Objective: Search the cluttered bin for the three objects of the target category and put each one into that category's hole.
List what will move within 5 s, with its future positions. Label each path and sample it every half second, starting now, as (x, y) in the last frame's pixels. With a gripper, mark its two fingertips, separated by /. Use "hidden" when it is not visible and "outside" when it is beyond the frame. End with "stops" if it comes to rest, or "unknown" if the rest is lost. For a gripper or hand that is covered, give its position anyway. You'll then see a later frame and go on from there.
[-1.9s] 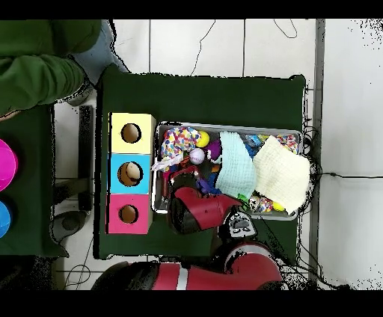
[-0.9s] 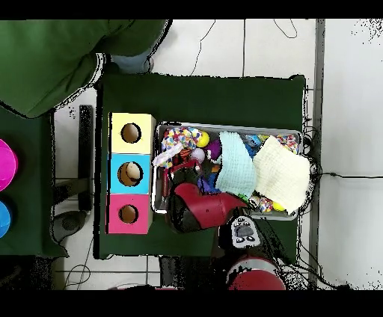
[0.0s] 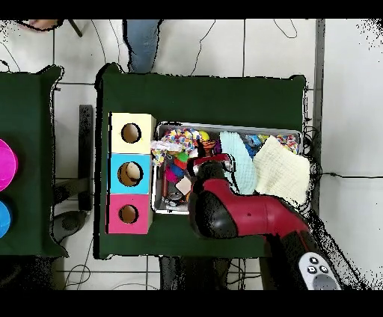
crushed orange and black can: (208, 148) (213, 151) (205, 156) (197, 163) (184, 171) (150, 187) hidden hidden hidden hidden hidden
gripper: (209, 145)/(209, 144) (212, 149)/(212, 148) (204, 156)/(205, 156) (198, 164)/(199, 164) (190, 170)/(191, 170) (162, 182)/(163, 181) (120, 195)/(120, 195) (109, 198)/(110, 197) (126, 196)/(127, 196) (141, 203)/(142, 202) (148, 207)/(148, 206)

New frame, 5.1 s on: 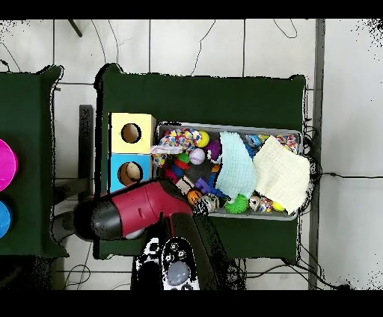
gripper: (147, 204)/(147, 204) (144, 197)/(144, 197) (145, 201)/(146, 200) (143, 203)/(144, 203) (142, 203)/(142, 203) (141, 206)/(142, 206) (140, 210)/(140, 210) stops

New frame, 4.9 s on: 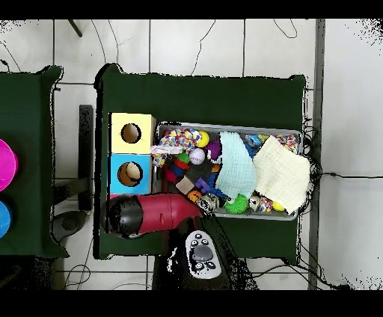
gripper: (138, 211)/(139, 210) (139, 210)/(139, 210) (139, 210)/(139, 210) (138, 211)/(139, 210) (135, 213)/(135, 213) (128, 213)/(128, 213) (129, 212)/(130, 212) (130, 213)/(131, 213) (128, 213)/(135, 212) (128, 213)/(138, 212) (128, 213)/(138, 212)

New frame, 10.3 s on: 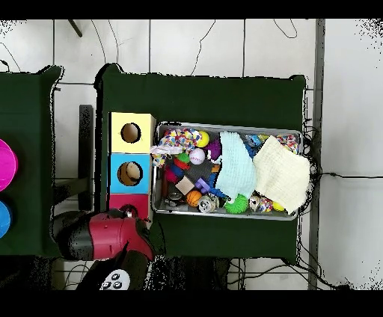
gripper: (128, 211)/(137, 209) (127, 210)/(136, 209) (127, 210)/(136, 209) (129, 212)/(138, 210) (136, 207)/(136, 207) (136, 207)/(136, 207) (132, 202)/(132, 202) (131, 190)/(131, 190) (153, 173)/(153, 173) (178, 163)/(178, 163) (197, 164)/(197, 164)

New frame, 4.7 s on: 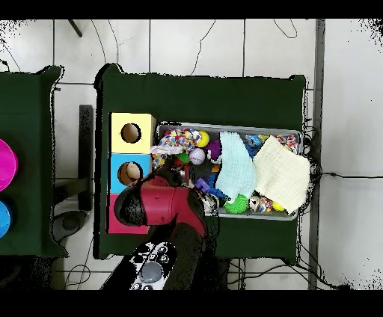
gripper: (188, 164)/(188, 164) (203, 162)/(203, 162) (215, 156)/(215, 156) (222, 156)/(222, 156) (219, 153)/(219, 153) (217, 149)/(217, 149) (210, 143)/(210, 143) (205, 140)/(205, 140) stops

